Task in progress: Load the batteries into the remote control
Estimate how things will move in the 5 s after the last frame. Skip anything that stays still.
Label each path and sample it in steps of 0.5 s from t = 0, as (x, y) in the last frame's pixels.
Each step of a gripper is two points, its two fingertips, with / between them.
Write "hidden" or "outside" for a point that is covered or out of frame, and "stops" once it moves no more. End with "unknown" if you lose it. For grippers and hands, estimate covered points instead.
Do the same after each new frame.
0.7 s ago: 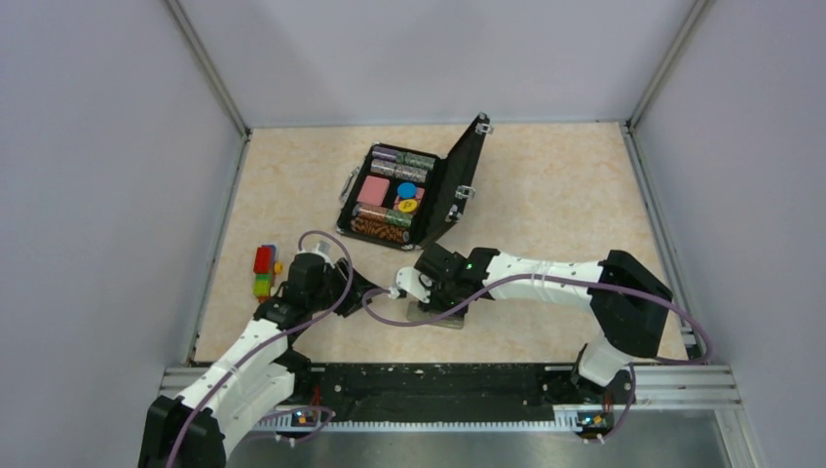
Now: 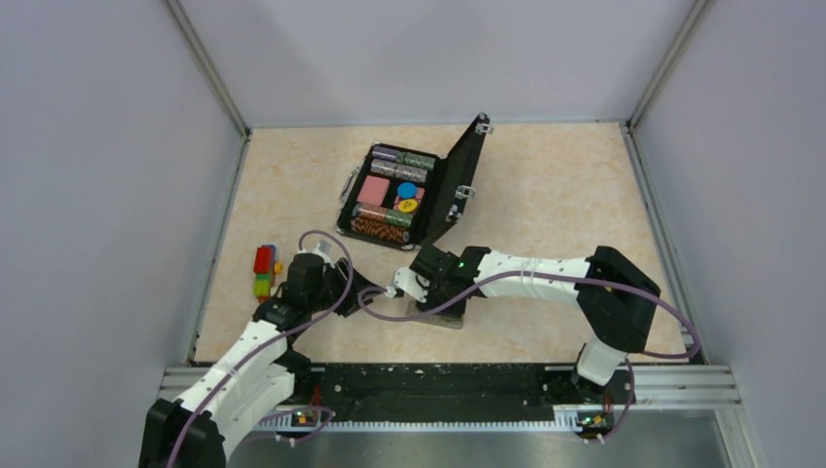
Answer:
white and grey remote control: (435, 315) (435, 315) (435, 315) (435, 315) (435, 315) (435, 315) (435, 316) (429, 307) (412, 284) (395, 276) (389, 276)
robot's left gripper: (371, 299)/(381, 289) (370, 300)/(381, 290) (368, 302)/(380, 292) (367, 302)/(378, 293) (367, 305)/(378, 295) (358, 302)/(370, 292) (328, 296)/(352, 277) (325, 299)/(348, 279) (372, 264)/(385, 262) (391, 250)/(396, 254) (392, 256)/(397, 256)
robot's right gripper: (447, 318)/(448, 310) (445, 320)/(449, 298) (441, 304)/(441, 303) (449, 309)/(449, 308) (450, 311)/(450, 311) (433, 313)/(448, 292) (440, 327)/(446, 307) (435, 321)/(443, 307) (407, 295)/(415, 289) (394, 286)/(398, 283) (392, 285)/(405, 282)

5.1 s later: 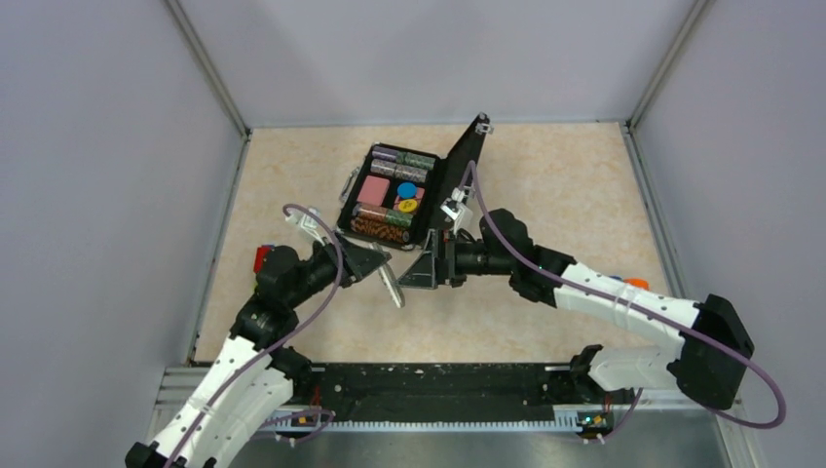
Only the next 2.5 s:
white and grey remote control: (387, 275) (338, 297) (335, 308) stops
robot's left gripper: (379, 257)/(388, 253) (319, 288)/(336, 276) (317, 298)/(336, 289) (310, 297)/(344, 279) (262, 280)/(294, 261) (212, 315)/(239, 302)
robot's right gripper: (399, 281)/(418, 279) (439, 272)/(468, 269) (460, 282)/(494, 282) (496, 280)/(531, 281) (586, 246)/(621, 249) (657, 246)/(686, 252)

